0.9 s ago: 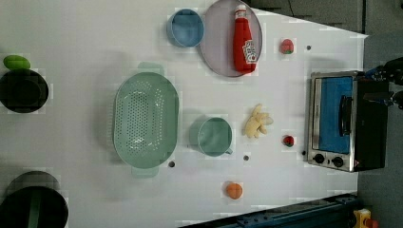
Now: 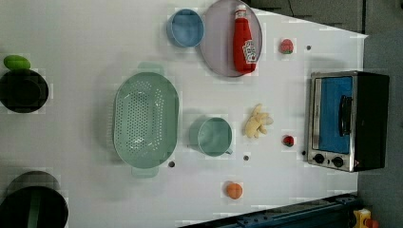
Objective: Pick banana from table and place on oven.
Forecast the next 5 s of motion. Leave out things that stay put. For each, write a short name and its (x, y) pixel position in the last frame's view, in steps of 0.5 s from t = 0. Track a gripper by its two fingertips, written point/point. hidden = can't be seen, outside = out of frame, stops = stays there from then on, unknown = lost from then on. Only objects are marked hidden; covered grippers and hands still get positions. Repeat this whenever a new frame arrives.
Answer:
peeled toy banana: (258, 122) (258, 122) (258, 122) (258, 122) (258, 122) (262, 123) (269, 124) (322, 123) (401, 115) (386, 122) (391, 136)
black robot gripper: outside outside (275, 103)/(288, 123) (264, 109)/(278, 129) (252, 116)/(265, 134) (256, 121)/(265, 130) (263, 123)/(268, 127) (281, 125)/(285, 128) outside (379, 121)/(385, 125) (388, 134)/(392, 138)

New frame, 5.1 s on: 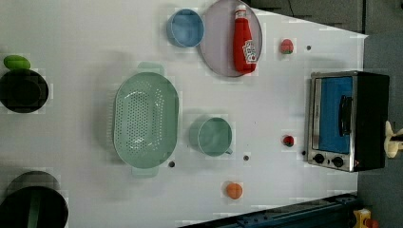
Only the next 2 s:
peeled toy banana: (394, 140) (375, 135) stops
black robot gripper: (390, 138)/(395, 142) (395, 120)/(401, 141) (395, 112)/(401, 133) (396, 113)/(401, 133) (399, 128)/(401, 147)

